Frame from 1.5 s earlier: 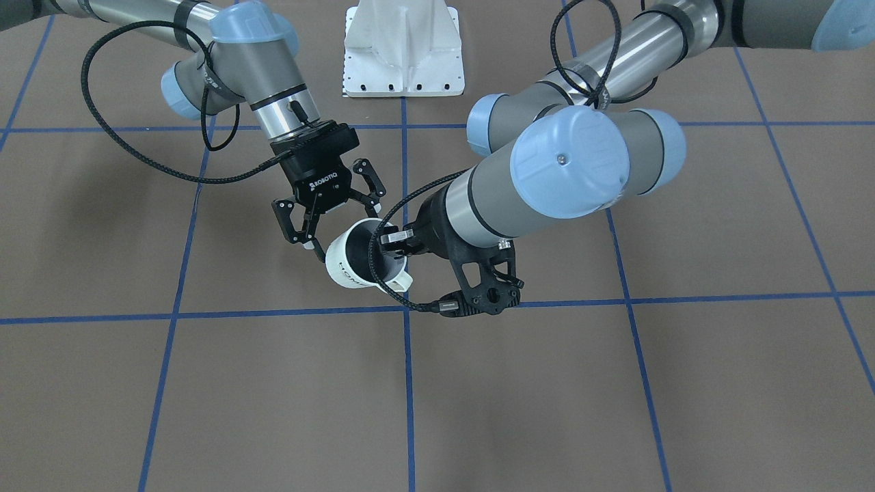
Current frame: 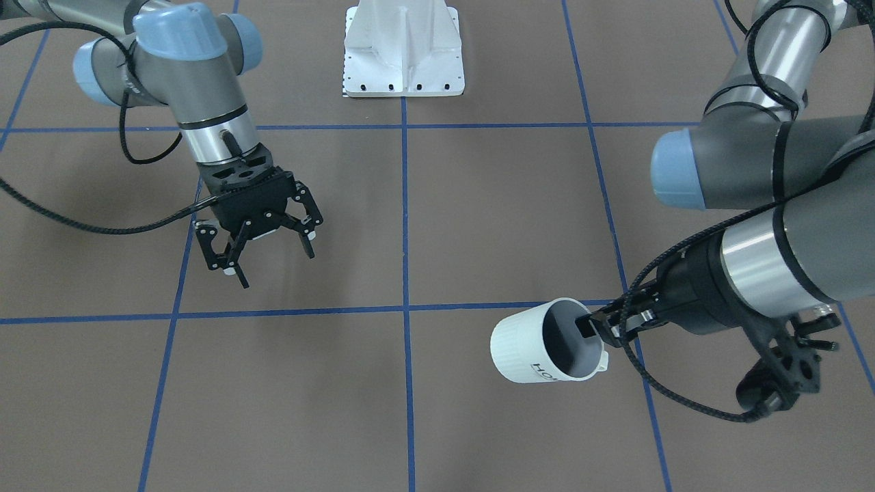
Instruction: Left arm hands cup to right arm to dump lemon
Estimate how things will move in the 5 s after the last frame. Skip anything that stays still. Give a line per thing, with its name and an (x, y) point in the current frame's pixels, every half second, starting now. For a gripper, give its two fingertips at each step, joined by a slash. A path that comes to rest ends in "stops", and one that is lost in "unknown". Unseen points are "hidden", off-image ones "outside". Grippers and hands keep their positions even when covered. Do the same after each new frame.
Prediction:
white mug: (547, 342) (607, 306) (663, 252) (718, 198) (729, 181) (729, 187) (728, 197) (726, 206) stops
robot's left gripper: (580, 325)/(578, 327) (642, 321)/(641, 323) (697, 252)/(696, 253) (748, 185)/(746, 185) (759, 170)/(757, 170) (755, 182)/(754, 182) (756, 194)/(755, 194) (758, 201)/(751, 201) (824, 201)/(775, 201) outside/(862, 199) outside
robot's right gripper: (309, 256)/(250, 284) (211, 267)/(142, 294) (96, 250)/(13, 269) (13, 200)/outside outside outside outside outside outside outside outside

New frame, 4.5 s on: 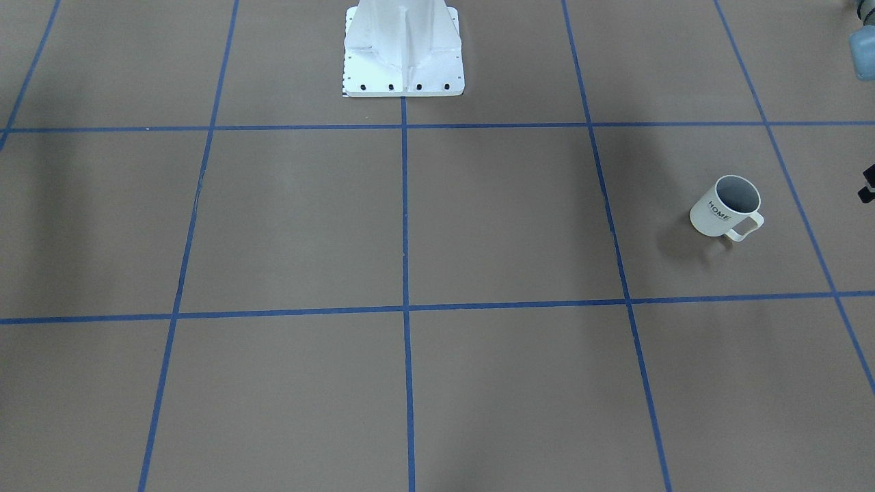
robot's left gripper: outside/(863, 199) outside outside outside outside outside outside outside outside outside outside

